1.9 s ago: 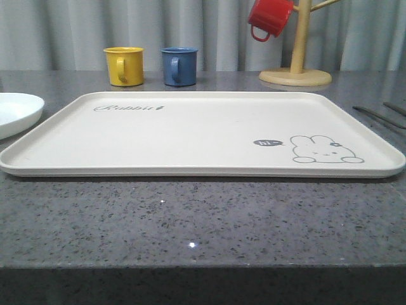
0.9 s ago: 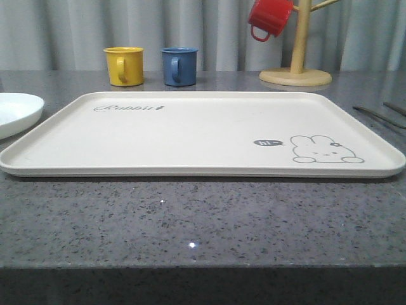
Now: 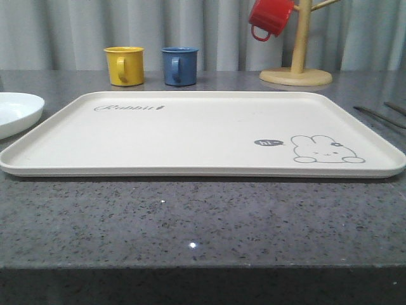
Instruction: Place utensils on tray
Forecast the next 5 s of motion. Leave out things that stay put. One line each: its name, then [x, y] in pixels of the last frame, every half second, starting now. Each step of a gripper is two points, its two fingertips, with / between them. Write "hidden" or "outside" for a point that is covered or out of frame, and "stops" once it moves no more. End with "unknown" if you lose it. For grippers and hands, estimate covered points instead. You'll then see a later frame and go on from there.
white plate: [10, 115] [10, 115] [10, 115] [10, 115] [10, 115] [10, 115] [10, 115] [10, 112] [28, 64] [90, 100] [124, 124]
robot's left gripper: outside outside outside outside outside outside outside outside outside [64, 92]/[65, 91] [66, 111]/[69, 110]

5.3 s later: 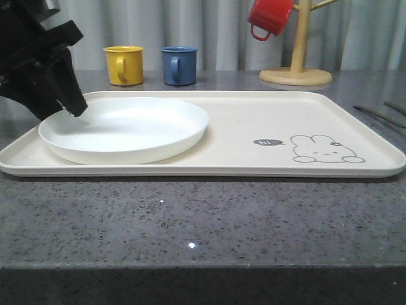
metal fork: [388, 121] [388, 121] [388, 121] [388, 121] [388, 121] [388, 121] [386, 121] [349, 114] [288, 101] [265, 126] [263, 132]
robot's left gripper: [59, 110]/[76, 104] outside outside outside outside stops
robot's right gripper: outside outside outside outside outside [402, 110]/outside [401, 129]/outside outside [292, 64]/[297, 64] [264, 120]/[270, 120] [260, 95]/[281, 96]

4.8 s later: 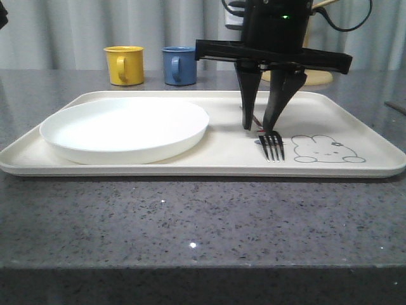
pair of metal chopsticks: [401, 111] [401, 111] [401, 111] [401, 111] [401, 111] [399, 111] [348, 97] [304, 125] [298, 136] stops
robot's right gripper: [255, 119]/[275, 121] [343, 25]/[365, 23] outside outside outside outside [377, 90]/[390, 91] [304, 117]/[316, 120] [300, 113]/[320, 117] outside outside

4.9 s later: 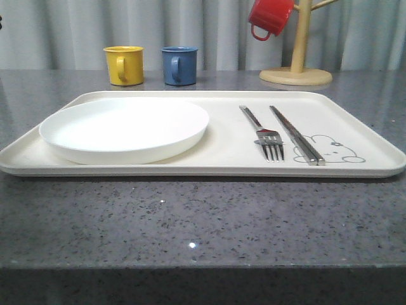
metal spoon: hidden hidden hidden [369, 83] [340, 118] [331, 131] stops
robot's right gripper: outside outside outside [401, 74]/outside [322, 106]/[327, 108] [326, 117]/[346, 121] [367, 13]/[389, 14] outside outside outside outside

